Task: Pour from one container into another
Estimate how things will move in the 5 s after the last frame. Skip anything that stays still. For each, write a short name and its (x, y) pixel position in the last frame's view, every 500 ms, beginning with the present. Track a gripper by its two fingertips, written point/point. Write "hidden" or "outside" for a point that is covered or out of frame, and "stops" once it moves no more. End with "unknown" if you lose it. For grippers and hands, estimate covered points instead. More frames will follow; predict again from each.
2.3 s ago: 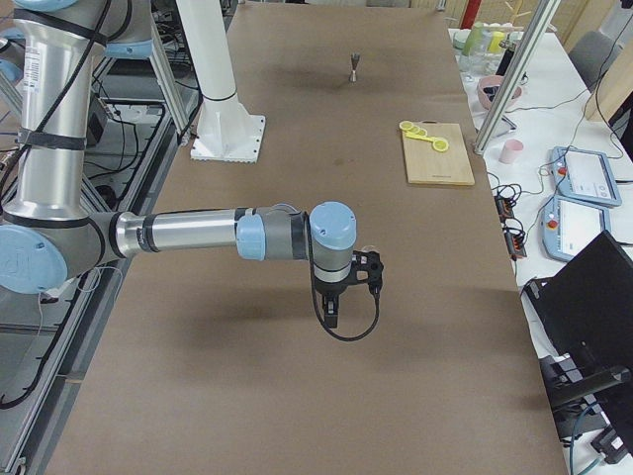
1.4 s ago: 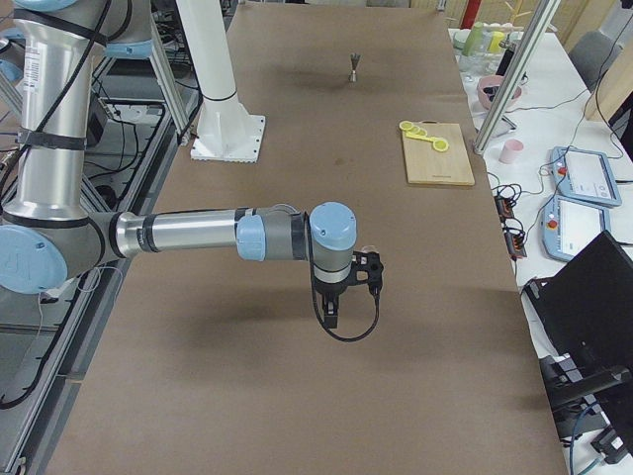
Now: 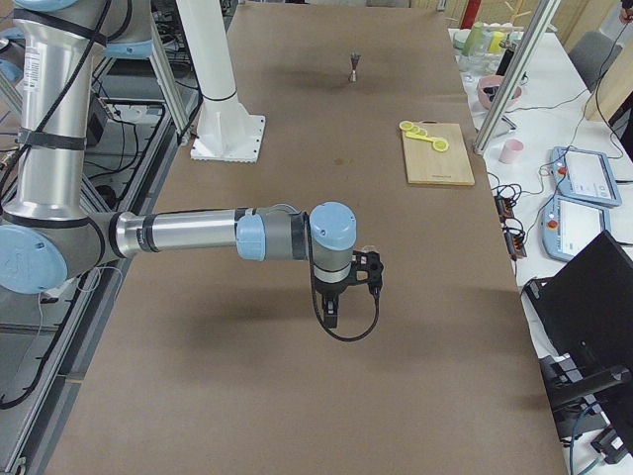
robot's left gripper: outside outside outside outside outside outside/(369, 1) outside/(371, 4) (374, 2)/(372, 12) (369, 8)/(367, 18) (367, 16)/(365, 26) (367, 32)/(365, 42)
robot's right gripper: (329, 288)/(330, 322) (329, 288)/(330, 323) (329, 289)/(330, 323) (335, 286)/(339, 320) (342, 272)/(353, 303) (344, 252)/(361, 277) (355, 238)/(375, 259) (368, 244)/(388, 263) (372, 228)/(392, 248) (354, 229)/(375, 249) (355, 234)/(376, 255)

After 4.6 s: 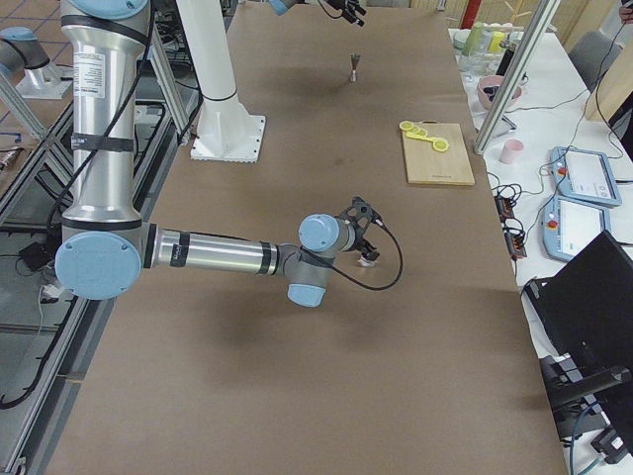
robot's left gripper: (367, 18)/(365, 28) (367, 33)/(365, 44) (367, 45)/(365, 55) (364, 51)/(362, 61) (363, 55)/(362, 65) (363, 60)/(362, 69) (361, 62)/(360, 71) (359, 66)/(359, 75) (360, 68)/(360, 76) stops
robot's right gripper: (352, 229)/(374, 249) (356, 234)/(377, 255) (357, 233)/(377, 252) (356, 236)/(376, 255) (361, 239)/(381, 258) (362, 241)/(382, 259) (359, 242)/(379, 260) (357, 246)/(376, 263) (360, 248)/(378, 264) (361, 250)/(379, 265) (364, 252)/(377, 263)

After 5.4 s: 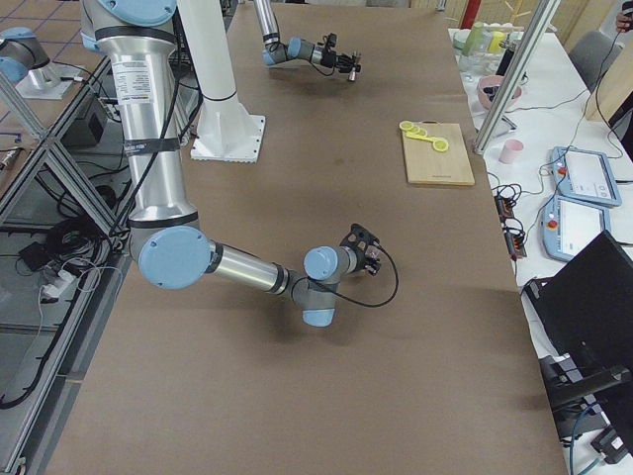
metal jigger: (354, 67) (355, 64) (355, 62) (352, 65) (350, 69) (347, 74) (347, 82) (355, 91) hidden hidden hidden
small clear glass cup: (372, 254) (379, 236) (385, 220) hidden hidden hidden hidden hidden hidden hidden hidden
robot's left gripper: (362, 71)/(362, 73) (362, 68)/(362, 70) (362, 66)/(362, 68) (362, 65)/(362, 66) (359, 71)/(358, 74) (354, 81)/(352, 84) (352, 91)/(349, 93) (362, 103)/(358, 105) (375, 115)/(370, 116) (383, 123)/(378, 124) (385, 130)/(380, 130)
robot's right gripper: (367, 252)/(378, 261) (369, 244)/(381, 253) (377, 216)/(389, 225) (378, 191)/(390, 199) (381, 186)/(393, 195) (385, 182)/(397, 190) (385, 183)/(397, 191) (384, 181)/(396, 188) (386, 168)/(398, 175) (381, 155)/(393, 161) (373, 143)/(386, 148)

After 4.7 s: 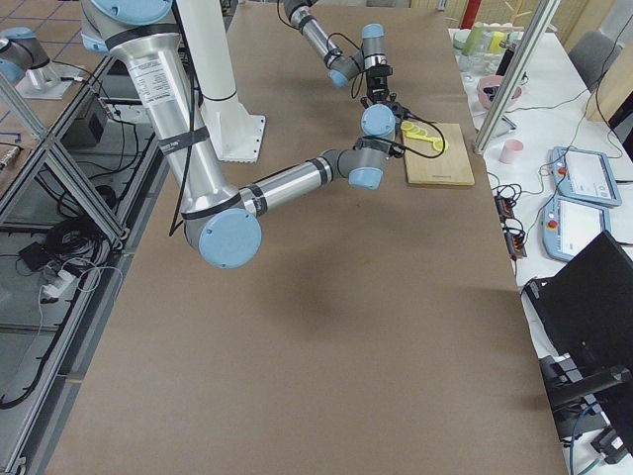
robot's left gripper: (384, 125)/(379, 126) (386, 133)/(381, 133) (381, 140)/(376, 141) (374, 148)/(369, 149) (371, 151)/(366, 151) stops
robot's right gripper: (377, 149)/(390, 154) (371, 142)/(385, 146) (370, 138)/(383, 142) (371, 136)/(384, 140) (366, 137)/(379, 141) (361, 139)/(374, 143) (356, 143)/(369, 147) (356, 141)/(369, 144) stops

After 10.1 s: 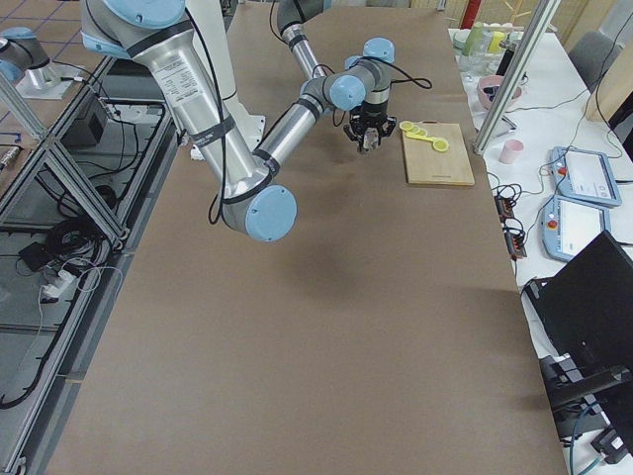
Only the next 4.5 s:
metal jigger: (363, 143) (362, 135) (360, 127) (357, 117) (349, 100) (342, 83) (336, 68) (337, 57) (339, 50) (341, 51)
small clear glass cup: (371, 139) (373, 170) (376, 202) (378, 230) (378, 244) (379, 259) (379, 270) stops
robot's left gripper: (367, 153)/(362, 154) (367, 150)/(362, 151) (366, 143)/(361, 144) (363, 131)/(358, 132) (356, 115)/(351, 116) (348, 94)/(343, 95) (341, 78)/(337, 80) (343, 63)/(340, 65) (347, 54)/(345, 57) (349, 55)/(347, 58)
robot's right gripper: (363, 143)/(378, 144) (369, 163)/(383, 165) (370, 197)/(384, 202) (372, 233)/(386, 239) (372, 254)/(385, 261) (375, 262)/(388, 270) (376, 268)/(388, 277) stops

